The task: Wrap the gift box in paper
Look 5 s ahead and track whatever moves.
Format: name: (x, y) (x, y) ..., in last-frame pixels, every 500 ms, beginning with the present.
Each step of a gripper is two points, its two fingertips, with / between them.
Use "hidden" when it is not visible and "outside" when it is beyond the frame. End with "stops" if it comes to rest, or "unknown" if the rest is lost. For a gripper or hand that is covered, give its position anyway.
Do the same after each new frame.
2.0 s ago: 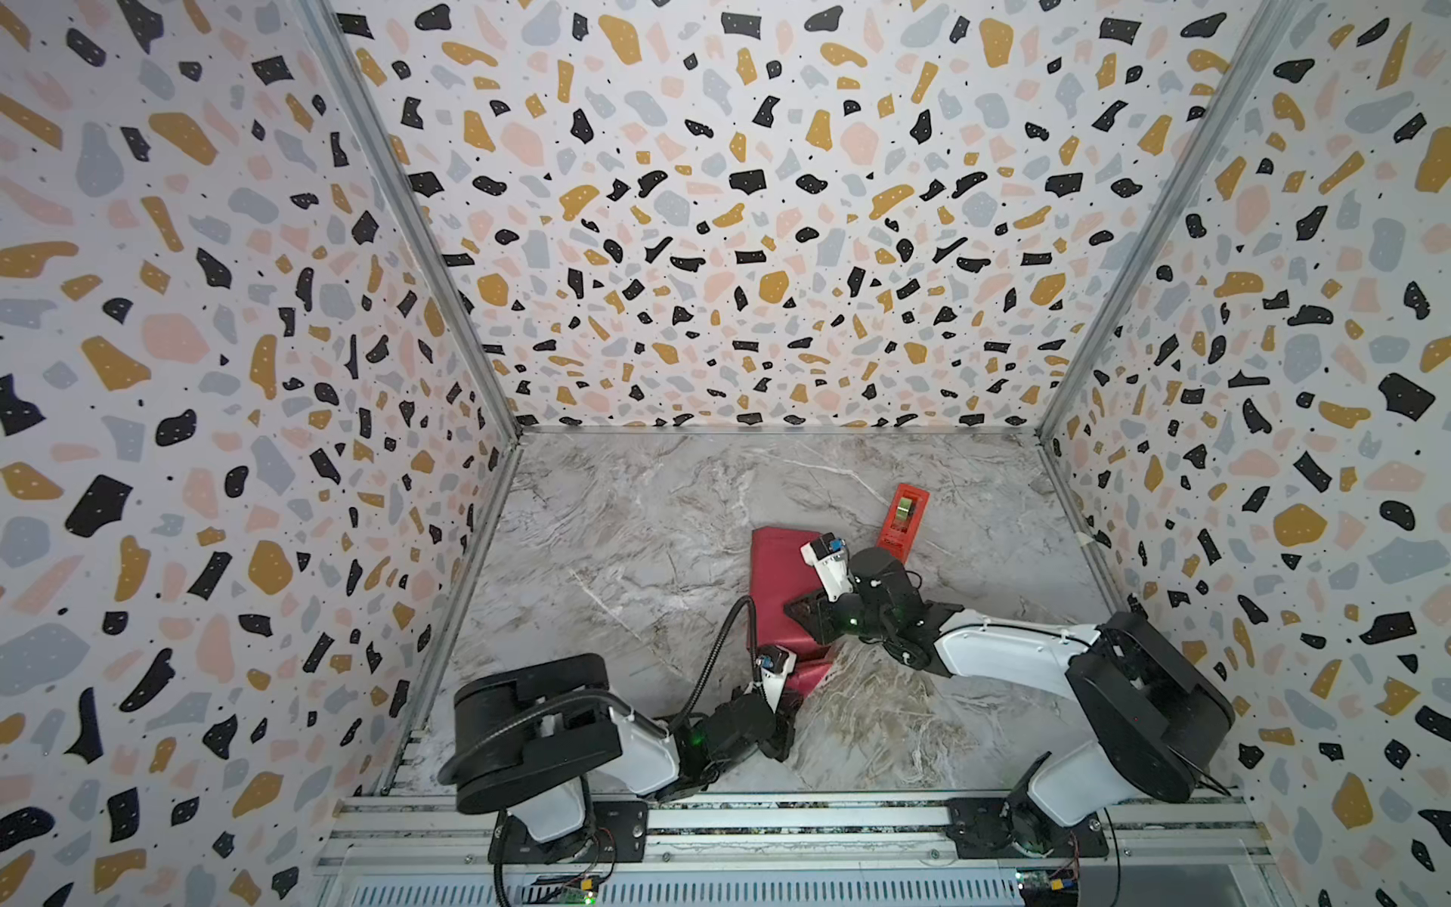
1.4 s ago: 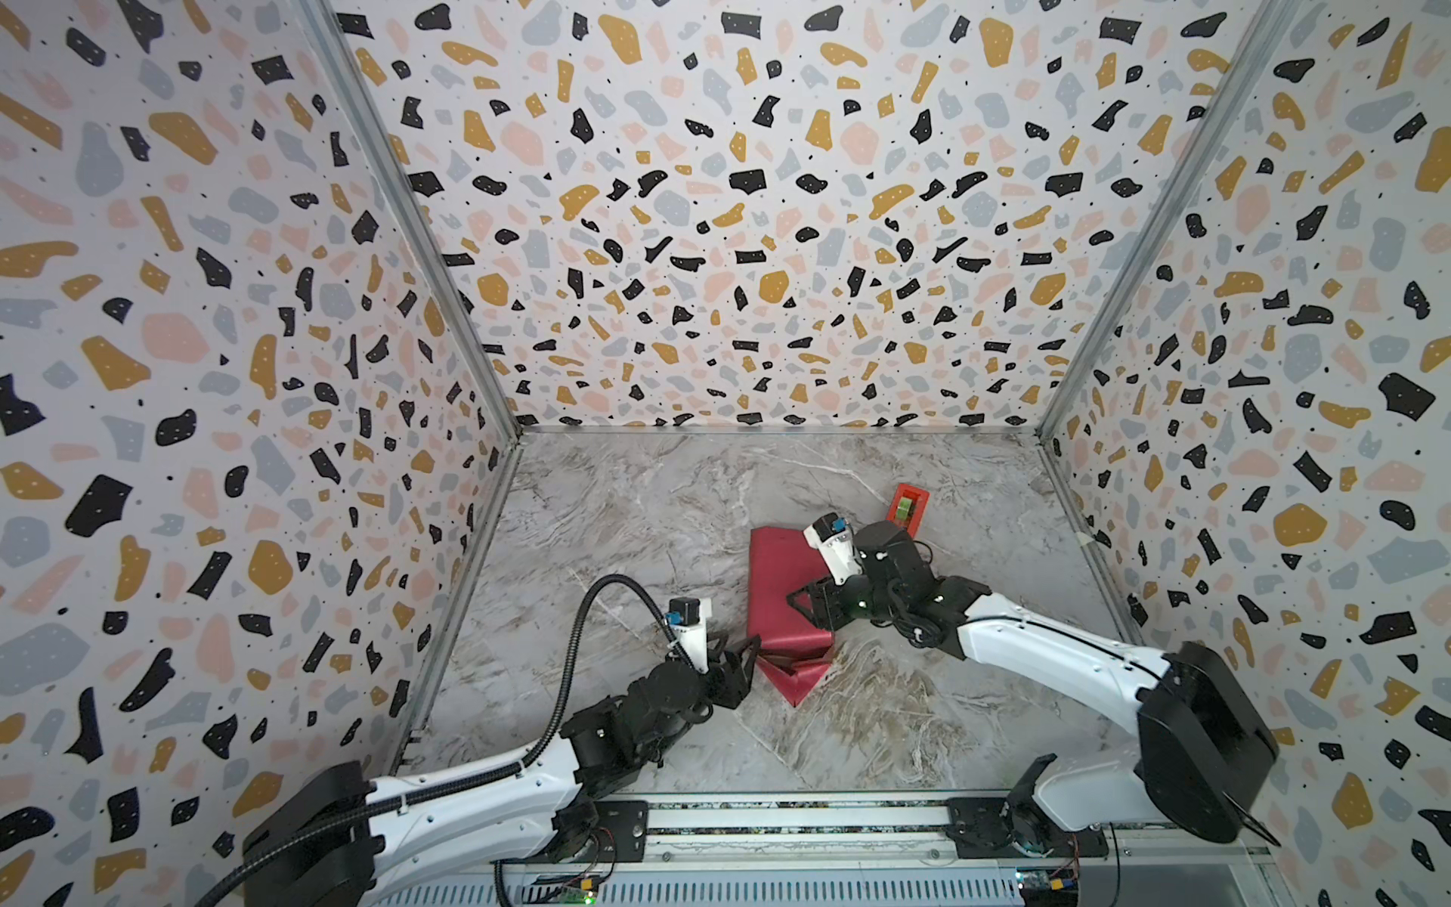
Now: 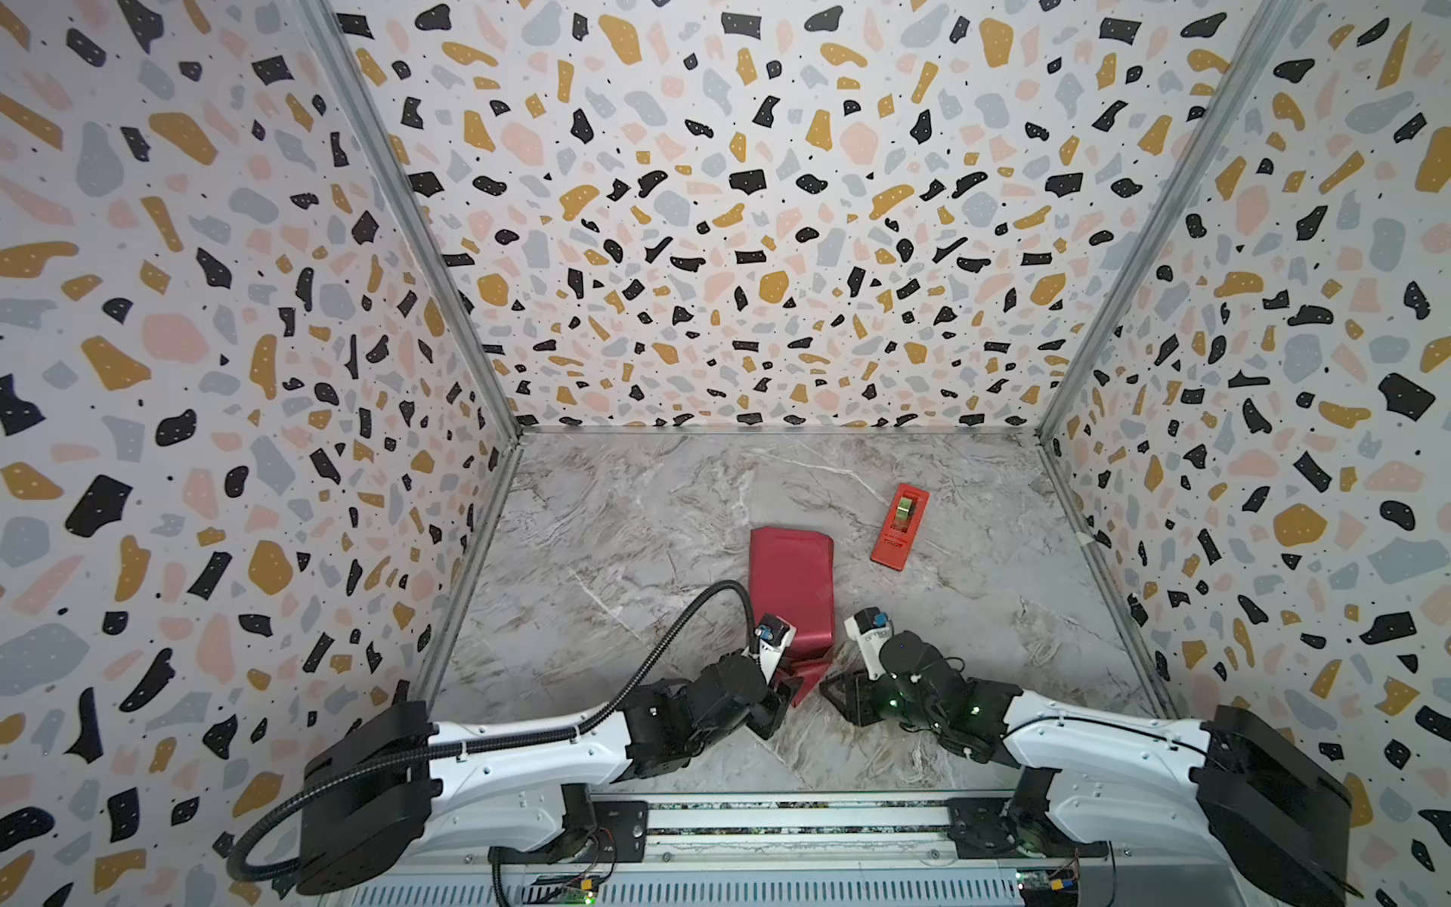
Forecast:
left gripper: (791, 673)/(798, 687) (789, 660)/(796, 678) (784, 658)/(796, 685) (782, 671)/(798, 698) (821, 637)/(828, 664) (830, 608)/(832, 646) (828, 603)/(830, 644) (825, 599)/(828, 642) (793, 586)/(808, 640) (781, 589)/(801, 646) (808, 606)/(818, 654)
right gripper: (821, 685)/(828, 696) (850, 680)/(855, 689) (834, 701)/(841, 710) (832, 680)/(839, 692) (875, 667)/(882, 678) (884, 669)/(891, 680) (884, 669)/(891, 680) (884, 669)/(891, 680) (871, 686)/(878, 695) (851, 703)/(858, 712) (862, 696)/(869, 705)

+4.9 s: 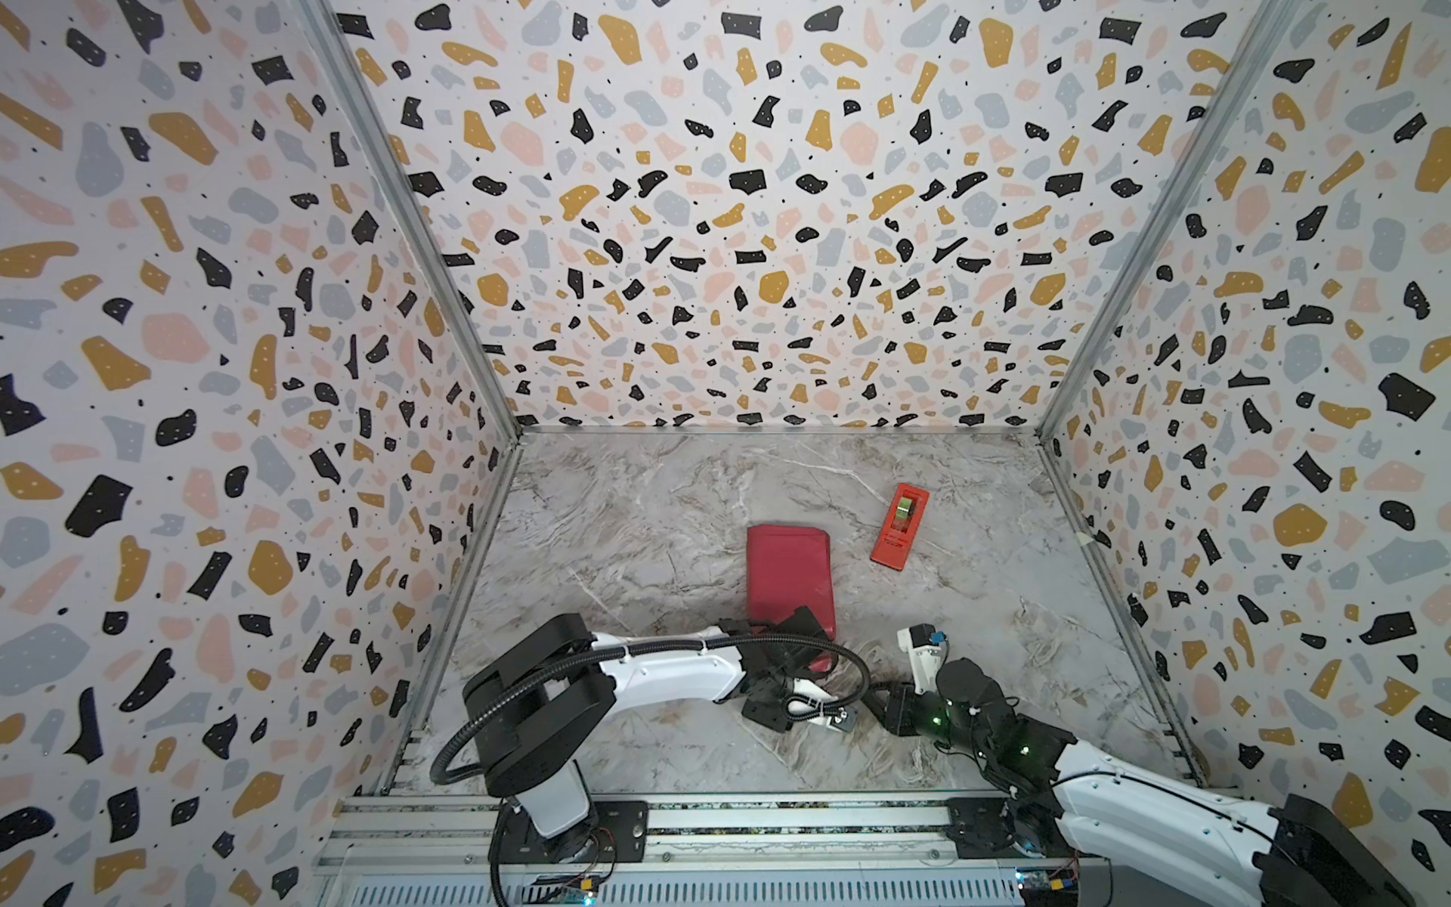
left gripper: (805, 608)/(816, 655) (821, 600)/(826, 647) (814, 593)/(821, 642) (804, 586)/(815, 640) (793, 578)/(809, 638) (769, 591)/(797, 646) (741, 610)/(787, 655) (748, 608)/(791, 653) stops
right gripper: (862, 696)/(868, 705) (863, 696)/(870, 705) (857, 701)/(864, 710) (829, 701)/(836, 712) (812, 688)/(819, 699) (814, 682)/(819, 693) stops

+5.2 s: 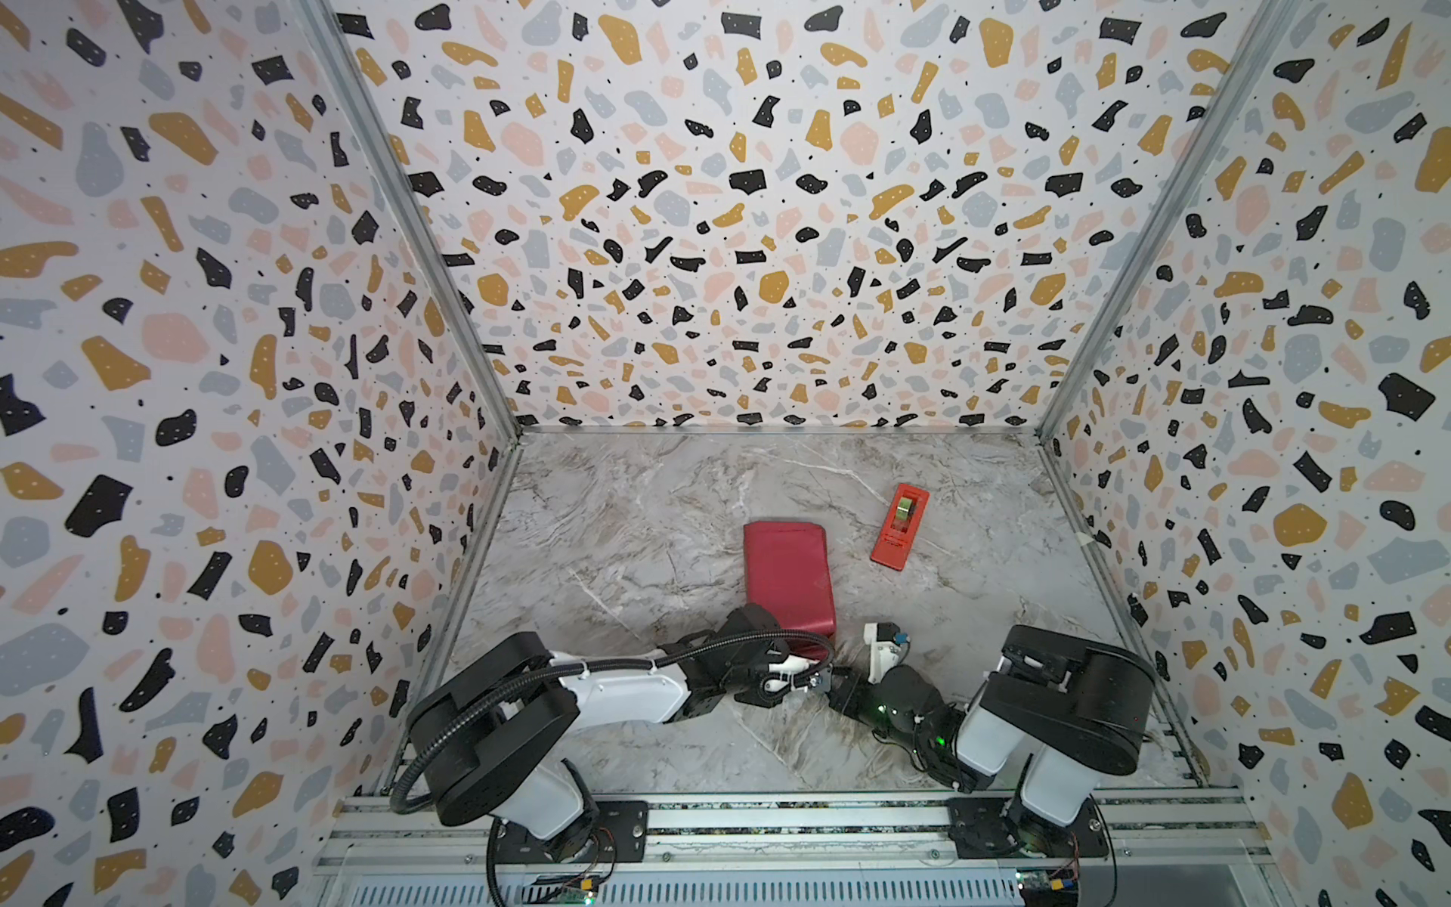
left gripper: (757, 608)/(796, 649) (758, 610)/(797, 650) (758, 630)/(801, 665) (753, 639)/(803, 668) (756, 641)/(806, 667) (763, 646)/(813, 667) stops
right gripper: (828, 678)/(830, 692) (848, 645)/(856, 662) (841, 614)/(858, 644) (823, 622)/(841, 651) (822, 624)/(841, 651) (821, 624)/(839, 651) (826, 625)/(846, 654) (831, 639)/(855, 672) (828, 707)/(857, 744) (816, 680)/(841, 717) (823, 673)/(843, 710)

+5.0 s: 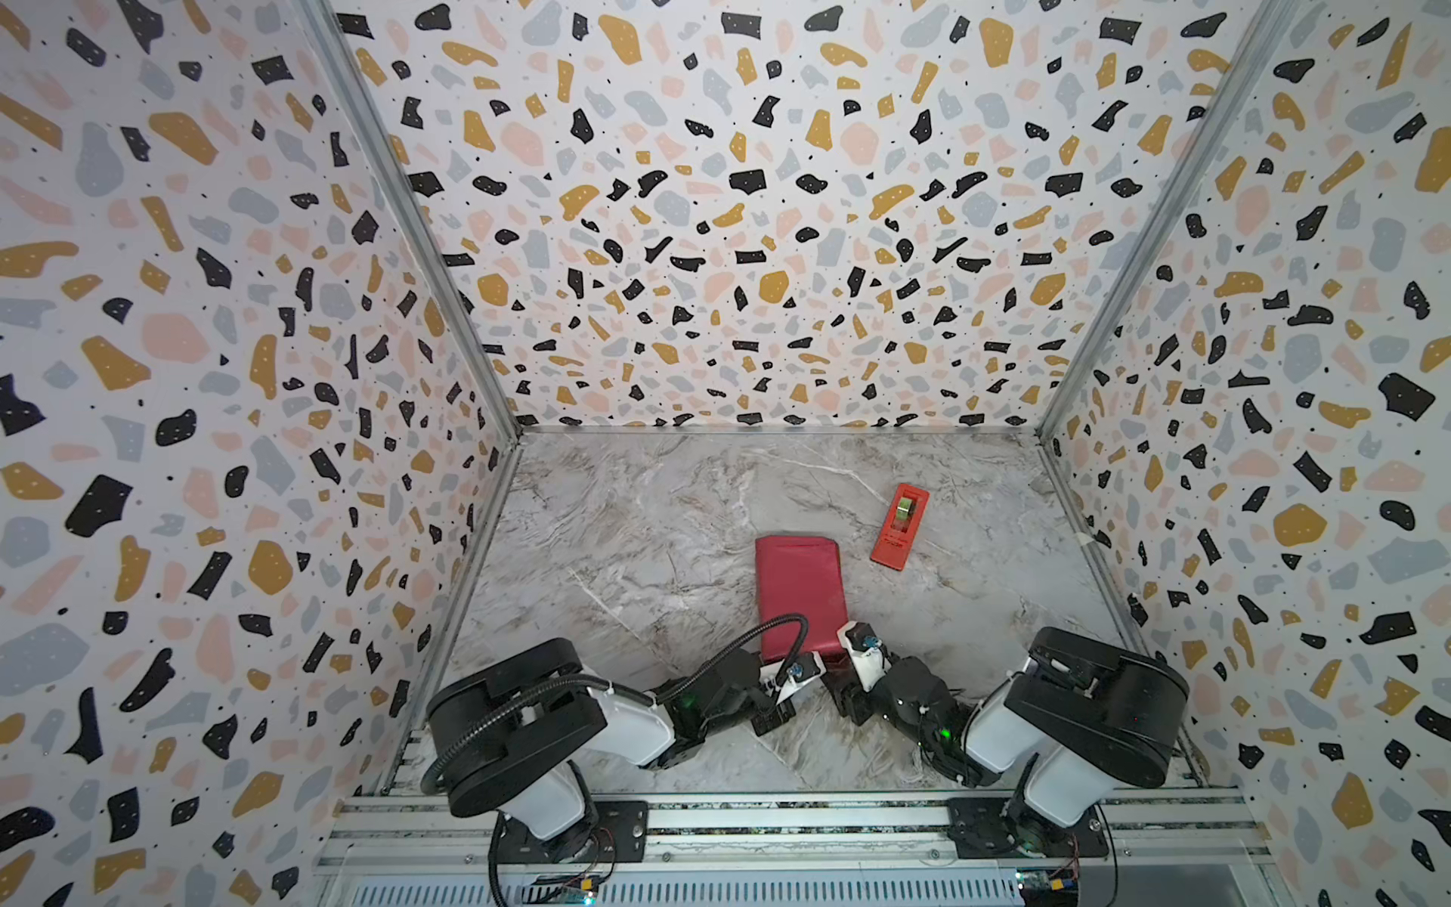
left gripper: (764, 651)/(814, 669) (768, 641)/(813, 663) (774, 631)/(813, 659) (779, 623)/(814, 659) (783, 616)/(816, 658) (786, 613)/(817, 656) (787, 612)/(819, 653) (789, 610)/(821, 651) (789, 610)/(821, 651) (784, 610)/(819, 651) (782, 599)/(816, 646)
right gripper: (823, 673)/(843, 710) (823, 670)/(843, 708) (824, 669)/(844, 707) (826, 669)/(845, 707) (827, 669)/(845, 707) (832, 662)/(851, 701) (838, 654)/(857, 693) (843, 646)/(864, 685) (823, 671)/(848, 707) (834, 653)/(850, 692) (834, 653)/(850, 692)

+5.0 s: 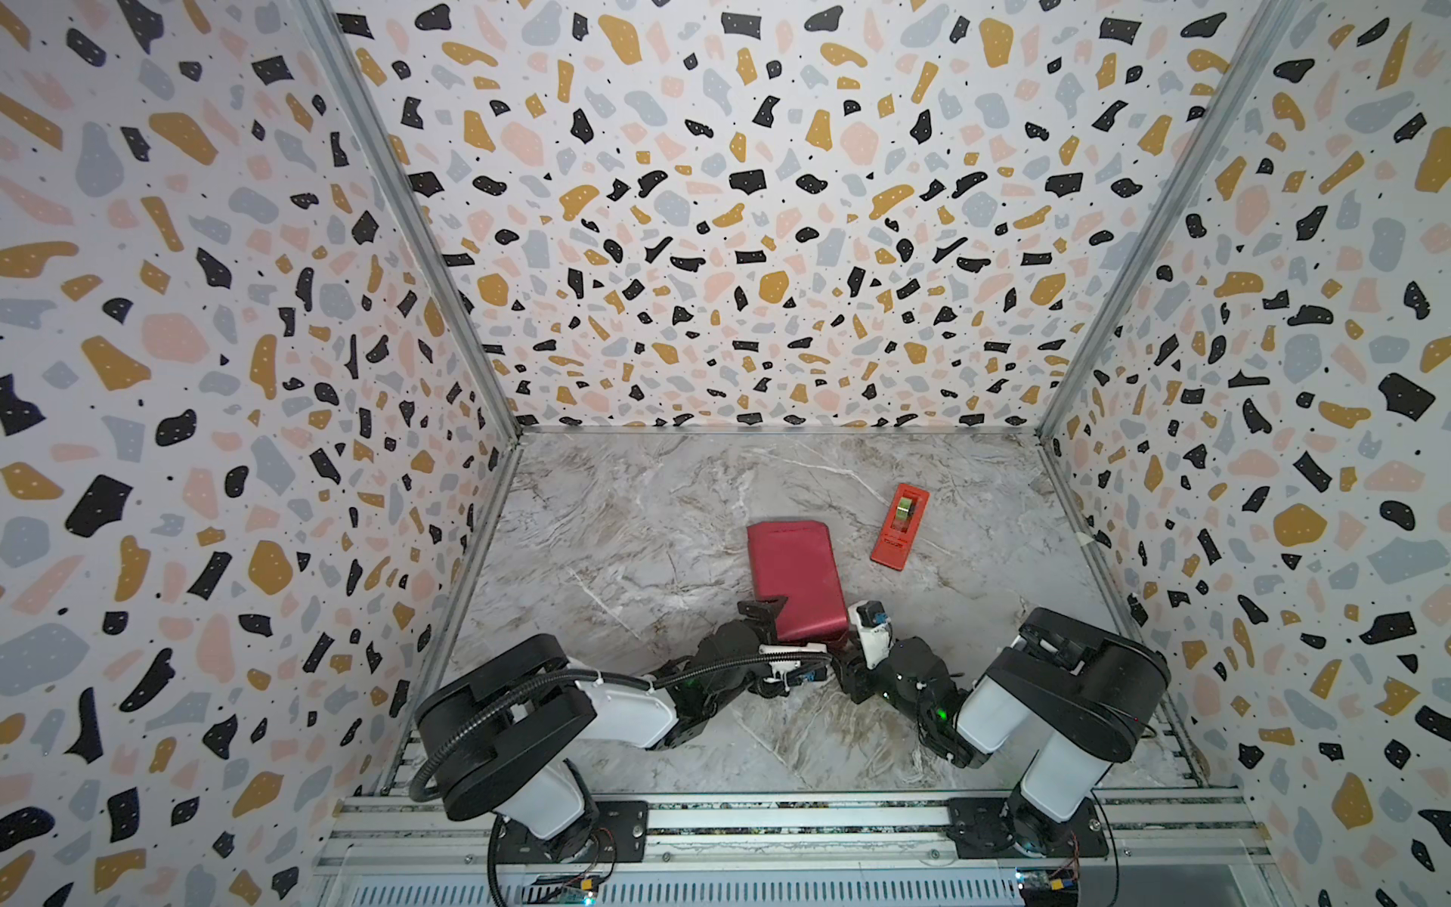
right gripper: (834, 653)/(850, 692) (834, 653)/(850, 692) (837, 651)/(850, 689) (834, 644)/(846, 680) (850, 623)/(867, 665) (880, 583)/(898, 624) (908, 536)/(922, 562) (899, 527)/(915, 541) (893, 527)/(909, 539) stops

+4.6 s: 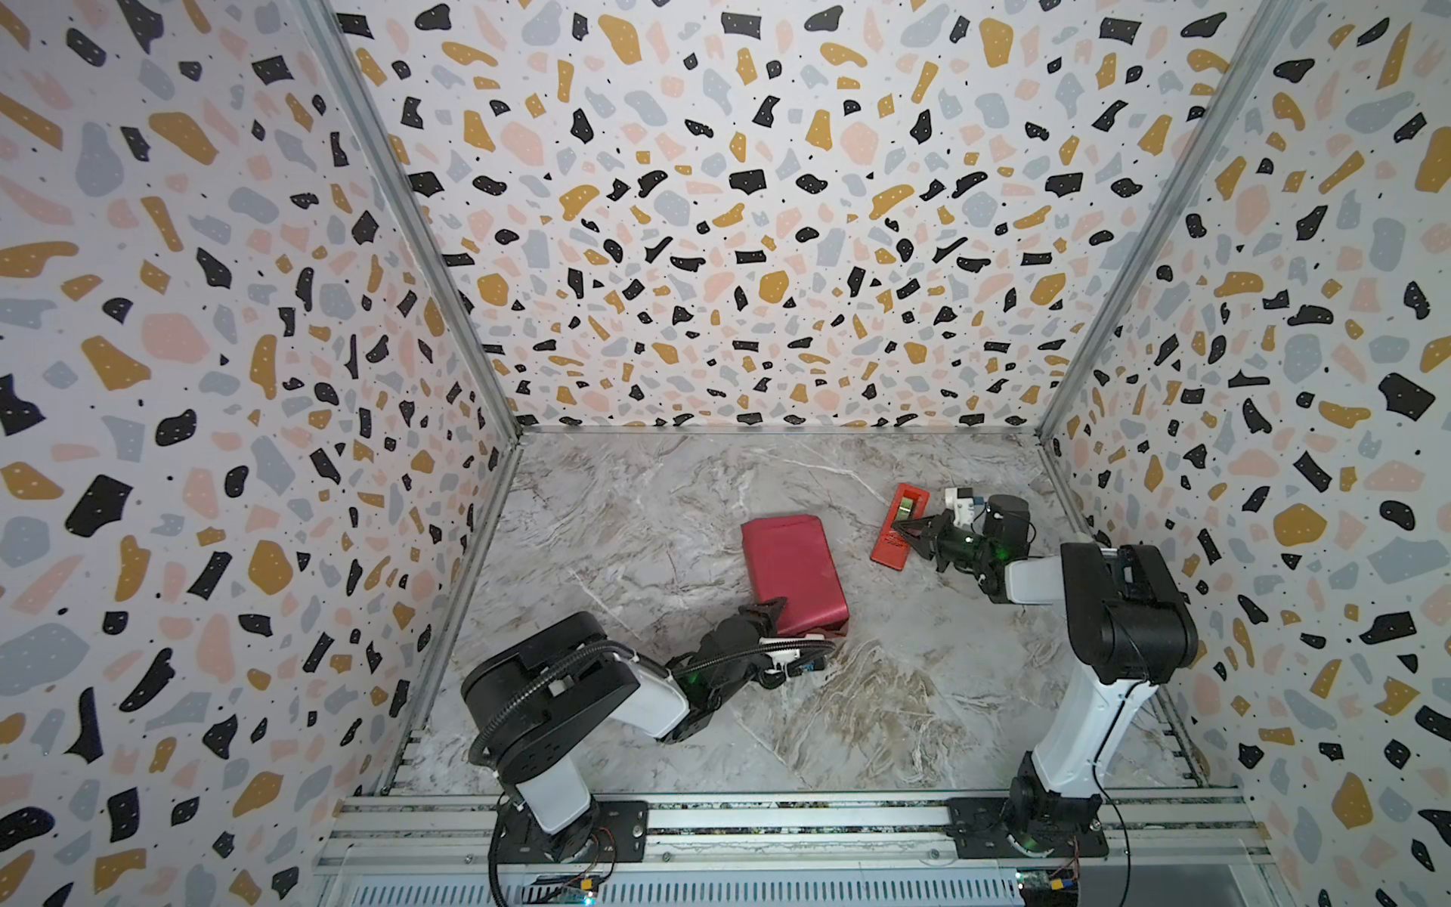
right gripper: (893, 524)/(907, 537) (891, 524)/(903, 536) (890, 536)/(900, 546) (888, 550)/(898, 559) (887, 562)/(896, 569) (888, 562)/(896, 569) (888, 562)/(897, 571) (899, 572)/(905, 580) (909, 583)/(914, 590) (869, 615)/(873, 622) (833, 644)/(837, 650)

